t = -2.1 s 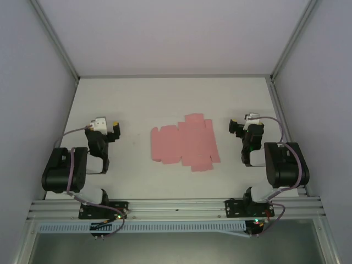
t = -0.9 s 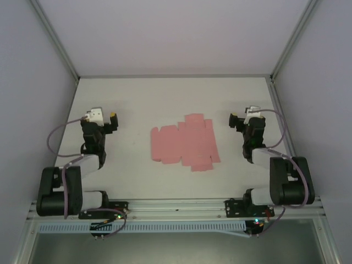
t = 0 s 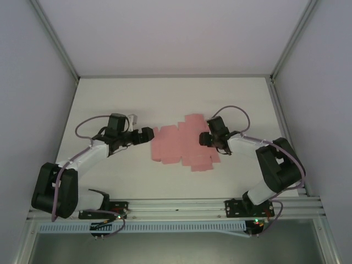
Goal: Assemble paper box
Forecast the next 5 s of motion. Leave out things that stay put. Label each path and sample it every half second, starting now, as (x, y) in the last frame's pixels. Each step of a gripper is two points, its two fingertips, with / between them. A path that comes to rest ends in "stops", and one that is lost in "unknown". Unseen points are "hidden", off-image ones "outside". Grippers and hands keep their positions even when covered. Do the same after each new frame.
pink paper box: (185, 142) (184, 141) (183, 139) (184, 129) (184, 119) (184, 111) (182, 110) (180, 115) (178, 134) (176, 148) (176, 148)
robot's left gripper: (139, 137)/(153, 133) (150, 145)/(159, 141) (159, 138)/(159, 138) (156, 118)/(156, 118) (152, 120)/(152, 120) (149, 117)/(149, 117) (147, 115)/(147, 115) (124, 119)/(142, 119) (123, 125)/(141, 123) (126, 123)/(144, 121) (133, 117)/(151, 116)
robot's right gripper: (202, 137)/(211, 138) (202, 136)/(209, 137) (202, 137)/(209, 138) (213, 122)/(225, 123) (211, 121)/(219, 116) (212, 122)/(215, 119) (214, 121)/(214, 121) (205, 130)/(205, 130) (198, 133)/(198, 132) (194, 129)/(194, 129) (189, 126)/(189, 126)

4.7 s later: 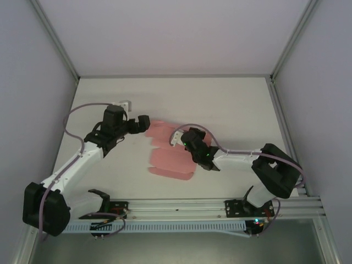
pink paper box: (176, 148) (176, 148) (177, 147) (176, 145) (174, 143) (172, 142) (174, 143) (174, 140) (174, 137) (174, 140) (176, 143)
robot's left gripper: (128, 119)/(146, 117) (136, 117)/(153, 117) (144, 120)/(162, 122) (136, 122)/(154, 121) (122, 135)/(138, 129) (137, 131)/(150, 129) (144, 132)/(160, 132) (138, 130)/(155, 129) (112, 127)/(128, 119) (126, 119)/(140, 114) (144, 125)/(153, 126)
robot's right gripper: (191, 128)/(191, 128) (189, 126)/(189, 126) (190, 127)/(190, 127) (193, 126)/(193, 126) (194, 126)/(194, 126) (194, 126)/(194, 126) (192, 127)/(192, 127) (191, 124)/(191, 124) (187, 119)/(187, 119) (185, 122)/(185, 122) (186, 123)/(186, 123)

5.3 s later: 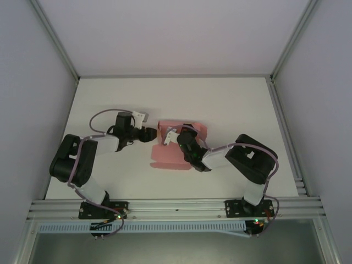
pink paper box: (177, 144) (177, 145) (177, 144) (177, 145) (176, 145) (175, 145) (177, 146) (176, 146) (170, 146) stops
robot's left gripper: (151, 129)/(158, 131) (154, 133)/(161, 136) (159, 129)/(165, 132) (163, 126)/(164, 127) (159, 125)/(160, 125) (155, 128)/(160, 129) (154, 131)/(163, 133) (162, 129)/(162, 129) (156, 130)/(156, 130) stops
robot's right gripper: (186, 123)/(186, 123) (186, 124)/(186, 124) (187, 124)/(187, 124) (186, 125)/(186, 125) (185, 123)/(185, 123) (186, 124)/(186, 124) (188, 125)/(188, 125) (188, 126)/(188, 125) (185, 126)/(194, 116) (200, 115)/(220, 106) (192, 131)/(208, 120)

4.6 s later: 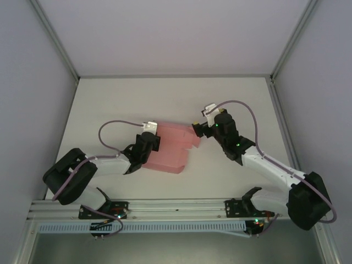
robot's right gripper: (197, 120)/(216, 110) (187, 129)/(203, 119) (184, 123)/(202, 117) (199, 138)/(217, 134) (195, 135)/(214, 131) (182, 132)/(199, 126) (188, 131)/(206, 126) (222, 123)/(241, 125) (198, 130)/(211, 125) (184, 136)/(192, 130) (179, 134)/(187, 128)

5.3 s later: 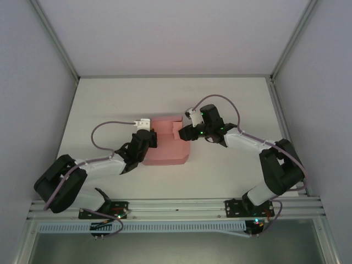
pink paper box: (167, 141) (170, 137) (177, 133) (173, 138) (169, 137) (165, 146) (167, 150) (168, 149) (168, 147) (164, 135) (177, 132)
robot's left gripper: (151, 128)/(151, 128) (152, 127)/(152, 127) (158, 124)/(158, 124) (157, 126)/(157, 126) (158, 119)/(158, 119) (165, 128)/(165, 128) (175, 132)/(174, 139) (166, 99)/(178, 117) (115, 120)/(134, 116) stops
robot's right gripper: (178, 131)/(183, 128) (180, 124)/(182, 123) (191, 116)/(192, 116) (187, 122)/(201, 121) (195, 115)/(212, 117) (216, 128)/(233, 134) (217, 134)/(235, 141) (205, 134)/(222, 136) (167, 132)/(179, 125) (177, 135)/(178, 135) (189, 139)/(193, 139)

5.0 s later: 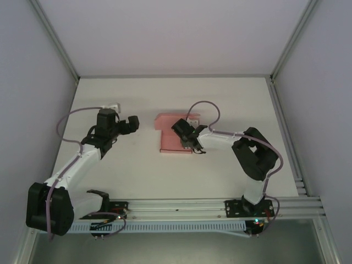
pink paper box: (177, 132) (177, 132) (177, 132) (177, 131) (176, 131) (175, 131) (174, 130) (174, 134) (174, 137) (173, 140) (173, 141)
robot's left gripper: (115, 121)/(134, 117) (142, 117)/(157, 124) (158, 117)/(164, 122) (162, 119)/(162, 119) (162, 111)/(162, 111) (163, 111)/(163, 111) (161, 119)/(161, 119) (161, 125)/(163, 125) (158, 132)/(166, 134) (146, 129)/(163, 130) (149, 130)/(161, 125)
robot's right gripper: (189, 139)/(193, 139) (187, 124)/(205, 122) (190, 118)/(200, 111) (194, 118)/(194, 117) (191, 112)/(192, 112) (189, 114)/(190, 114) (189, 120)/(189, 120) (190, 126)/(190, 126) (191, 129)/(192, 129) (190, 131)/(191, 131) (189, 133)/(189, 133)

